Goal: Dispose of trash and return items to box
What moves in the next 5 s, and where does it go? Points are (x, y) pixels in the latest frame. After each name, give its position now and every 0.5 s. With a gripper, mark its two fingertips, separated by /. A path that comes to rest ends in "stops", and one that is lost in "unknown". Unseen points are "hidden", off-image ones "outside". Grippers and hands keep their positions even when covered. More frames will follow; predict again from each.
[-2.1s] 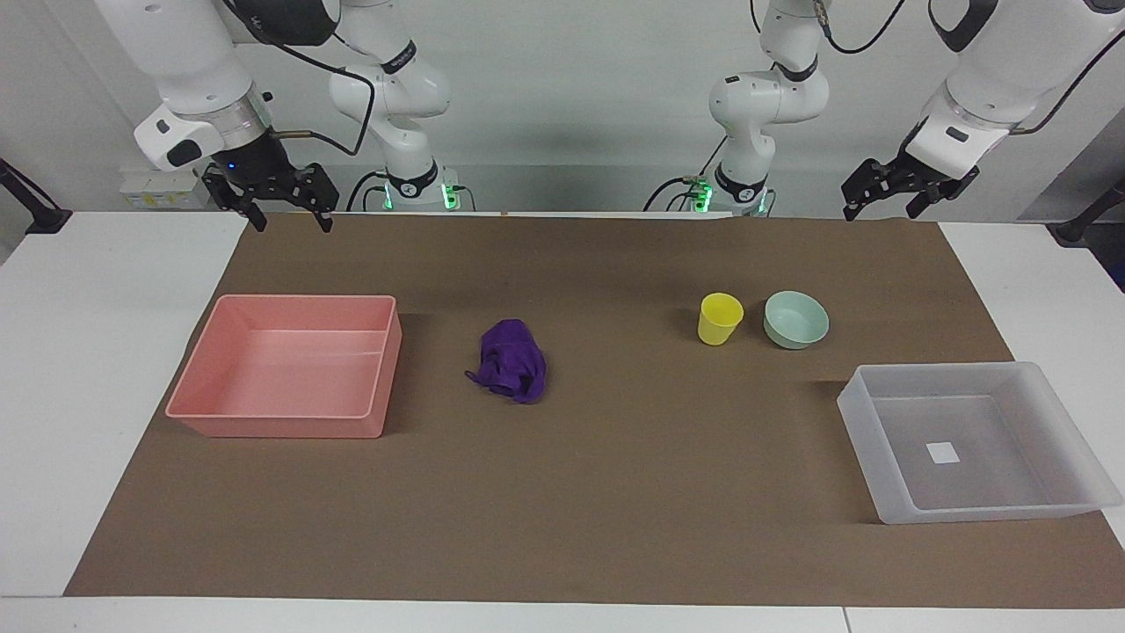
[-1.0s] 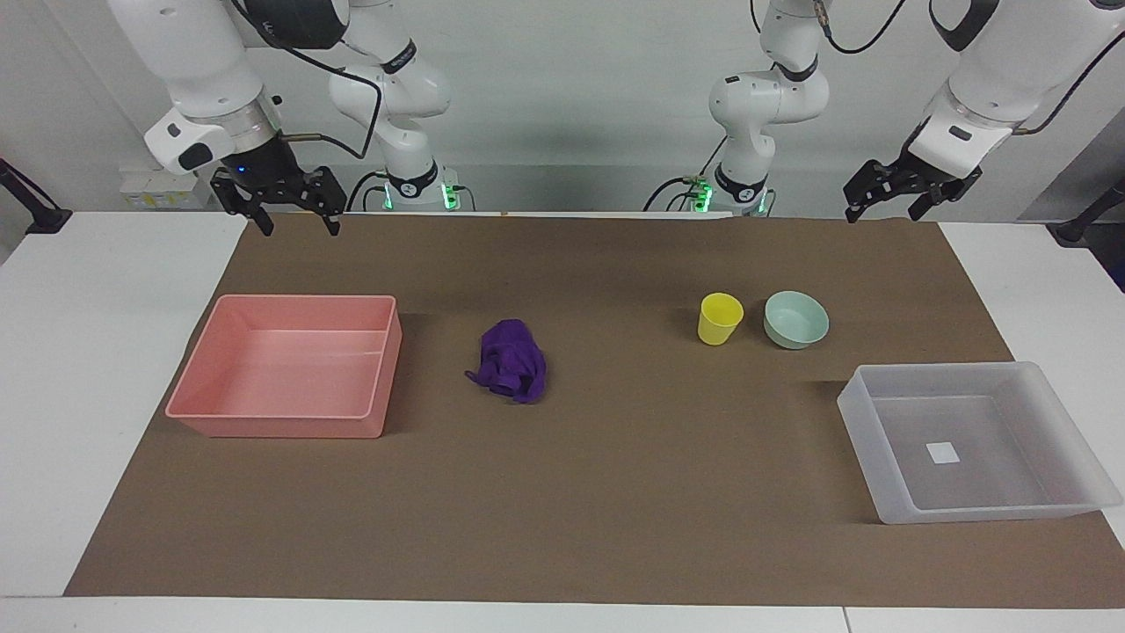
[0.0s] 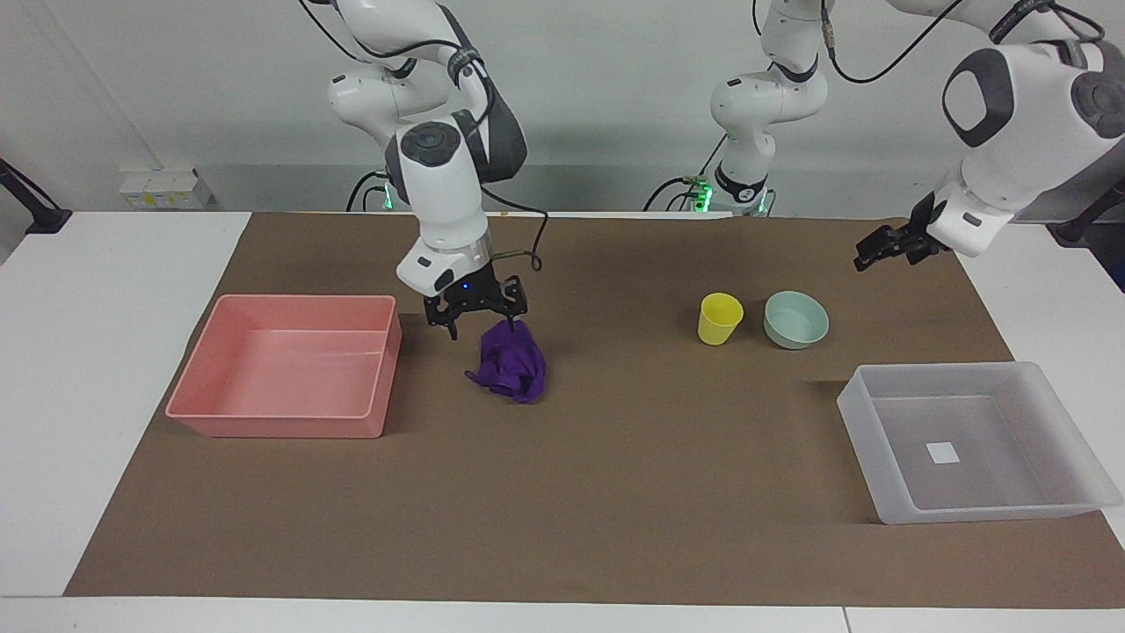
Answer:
purple cloth: (510, 360) (510, 360) (510, 366) (510, 364) (454, 340) (341, 337) (307, 361) (325, 376) stops
pale green bowl: (796, 318) (796, 318) (796, 318) (796, 317) (834, 300) (922, 339) (966, 411) (948, 434) (937, 442) stops
robot's left gripper: (860, 266)/(909, 259) (818, 307)/(860, 305) (805, 312)/(838, 312) (814, 319)/(815, 319) (846, 304)/(847, 304) (954, 319)/(955, 319) (987, 417)/(988, 417) (970, 427)/(973, 427) (962, 429)/(991, 425) (896, 333)/(942, 333) (744, 309)/(791, 312)
robot's right gripper: (456, 336)/(509, 329) (477, 362)/(525, 354) (499, 367)/(526, 362) (507, 351)/(512, 351) (466, 319)/(472, 319) (311, 312)/(317, 313) (306, 354)/(312, 354) (309, 367)/(332, 367) (309, 351)/(360, 357) (276, 291)/(333, 298) (248, 220)/(309, 227)

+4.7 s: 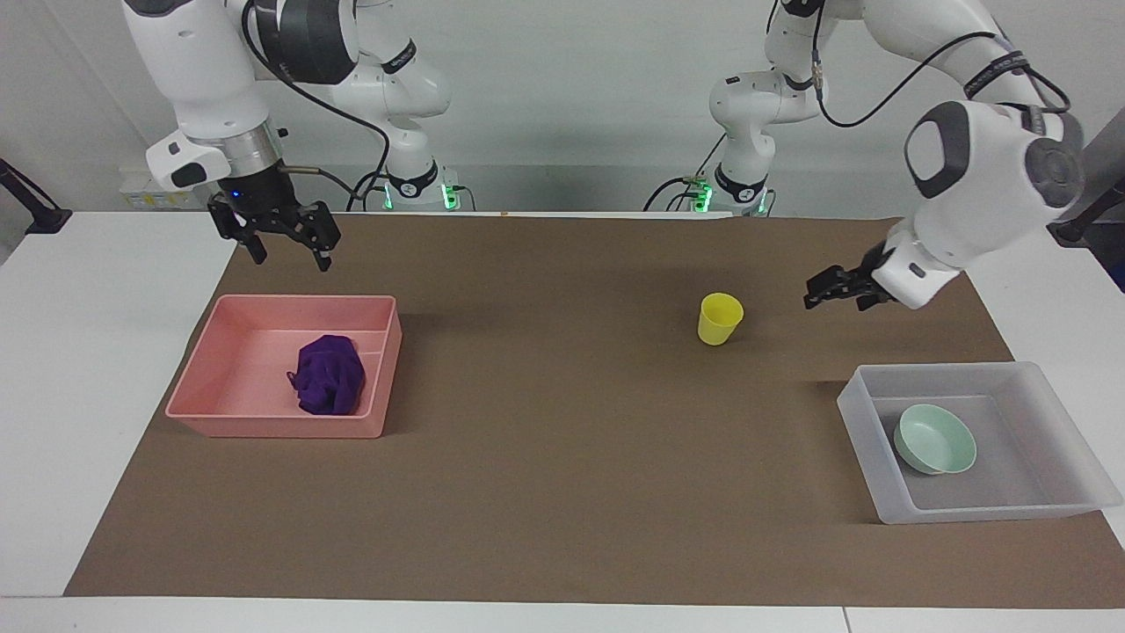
yellow cup: (719, 318) (719, 318) (721, 318) (804, 309) (888, 323) (945, 397) (937, 421) stops
robot's left gripper: (807, 305)/(856, 306) (726, 317)/(769, 319) (730, 327)/(741, 327) (773, 314)/(775, 314) (913, 312)/(915, 312) (956, 404)/(958, 404) (949, 422)/(951, 421) (945, 426)/(967, 420) (940, 351)/(990, 342) (874, 255)/(933, 252) (857, 248)/(915, 245)
robot's right gripper: (263, 258)/(323, 265) (243, 203)/(304, 211) (248, 208)/(309, 215) (254, 208)/(315, 215) (247, 208)/(308, 215) (247, 209)/(308, 216) (250, 210)/(311, 217) stops

